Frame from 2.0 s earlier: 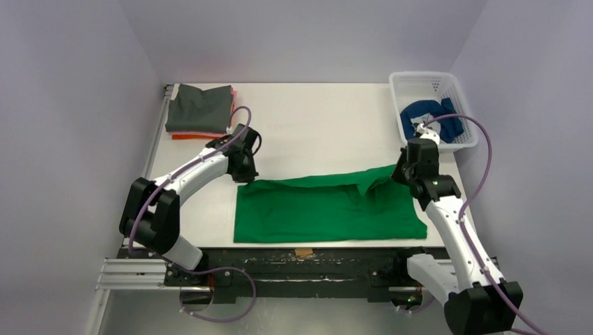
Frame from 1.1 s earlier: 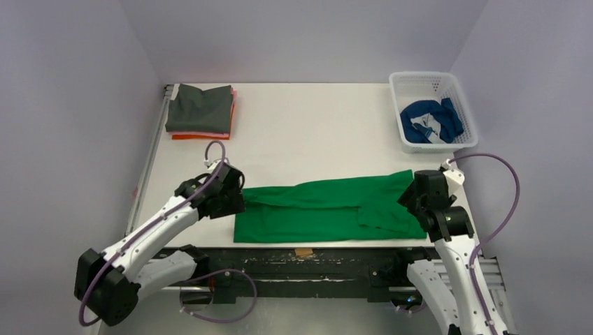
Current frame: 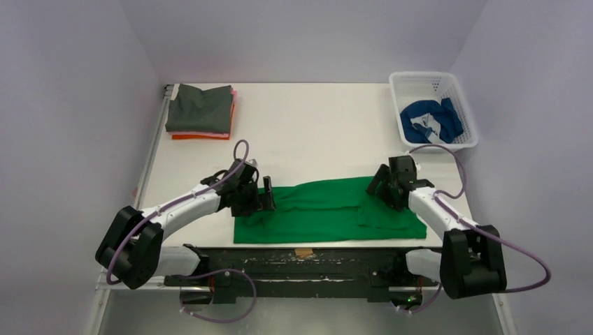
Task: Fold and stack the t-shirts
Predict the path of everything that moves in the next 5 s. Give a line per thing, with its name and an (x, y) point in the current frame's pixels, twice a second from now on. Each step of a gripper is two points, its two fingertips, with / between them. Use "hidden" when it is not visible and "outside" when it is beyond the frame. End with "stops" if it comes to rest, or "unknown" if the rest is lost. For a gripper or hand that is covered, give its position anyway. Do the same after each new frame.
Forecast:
green t-shirt: (332, 212) (317, 179) (311, 168) (313, 165) (313, 165) (313, 165) (313, 166) (310, 174) (309, 166) (309, 154) (309, 148)
robot's left gripper: (251, 215)/(275, 210) (261, 221)/(284, 218) (313, 231)/(336, 234) (291, 259)/(315, 272) (278, 230)/(302, 234) (290, 231)/(299, 232) (290, 231)/(290, 231) (283, 241)/(283, 241) (292, 226)/(292, 226) (290, 176)/(290, 176) (286, 154)/(286, 154)
robot's right gripper: (368, 191)/(385, 202) (341, 134)/(354, 143) (298, 105)/(309, 112) (299, 99)/(314, 103) (328, 136)/(345, 139) (332, 216)/(346, 218) (337, 232)/(340, 233) (341, 239)/(341, 239) (335, 232)/(335, 232) (334, 179)/(334, 179) (334, 150)/(334, 150)

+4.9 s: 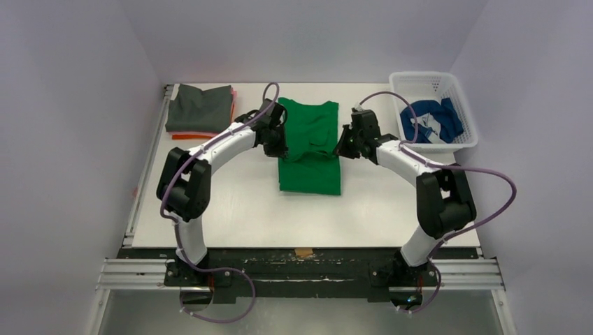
green t-shirt: (309, 148) (309, 147) (309, 146) (309, 146) (309, 146) (309, 146) (309, 146) (309, 147) (305, 151) (301, 155) (300, 169)
robot's left gripper: (286, 156)/(286, 156) (280, 151)/(288, 149) (269, 166)/(292, 160) (266, 182)/(289, 176) (266, 177)/(289, 171) (277, 184)/(287, 181) (285, 187)/(285, 187) (285, 187)/(285, 187) (278, 193)/(281, 192) (275, 201)/(279, 200) (280, 213)/(280, 213)
robot's right gripper: (334, 152)/(334, 152) (328, 145)/(336, 148) (329, 151)/(342, 155) (285, 142)/(297, 144) (302, 131)/(315, 134) (328, 164)/(343, 167) (335, 182)/(347, 185) (333, 190)/(336, 192) (334, 194)/(334, 194) (333, 195)/(333, 195) (335, 205)/(335, 205)

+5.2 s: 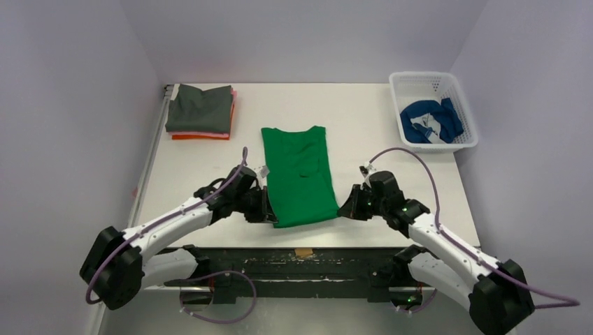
green t-shirt: (299, 177) (296, 172) (295, 162) (294, 157) (294, 156) (294, 156) (299, 179) (303, 198) (306, 196) (305, 187) (258, 139)
robot's left gripper: (277, 220)/(277, 220) (276, 200)/(276, 200) (270, 153)/(270, 153) (264, 141)/(266, 140) (254, 135)/(274, 124) (269, 147)/(287, 136) (270, 176)/(289, 166) (257, 192)/(278, 184) (284, 193)/(296, 190) (286, 171)/(287, 172) (243, 116)/(243, 116)
robot's right gripper: (338, 212)/(338, 212) (331, 195)/(331, 195) (324, 140)/(324, 140) (316, 127)/(316, 128) (309, 123)/(324, 127) (291, 138)/(303, 144) (295, 166)/(308, 170) (317, 167)/(335, 169) (341, 169)/(361, 175) (345, 169)/(366, 175) (347, 172)/(369, 177)

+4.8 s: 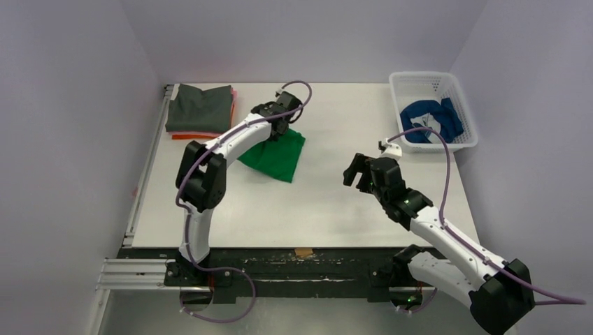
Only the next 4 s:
green t-shirt: (274, 153) (221, 109) (218, 94) (209, 106) (202, 106) stops
robot's left gripper: (259, 133)/(260, 133) (216, 86)/(216, 87) (206, 71)/(207, 72) (195, 90)/(195, 90) (161, 89)/(187, 89) (185, 80)/(209, 74) (187, 110)/(205, 99) (178, 92)/(196, 76) (235, 174)/(259, 170)
robot's right gripper: (345, 172)/(367, 177) (350, 172)/(372, 177) (350, 173)/(373, 178) (349, 176)/(372, 181) (351, 177)/(374, 181) (351, 174)/(374, 178) (353, 175)/(376, 180) (356, 167)/(379, 174) (365, 177)/(387, 186)

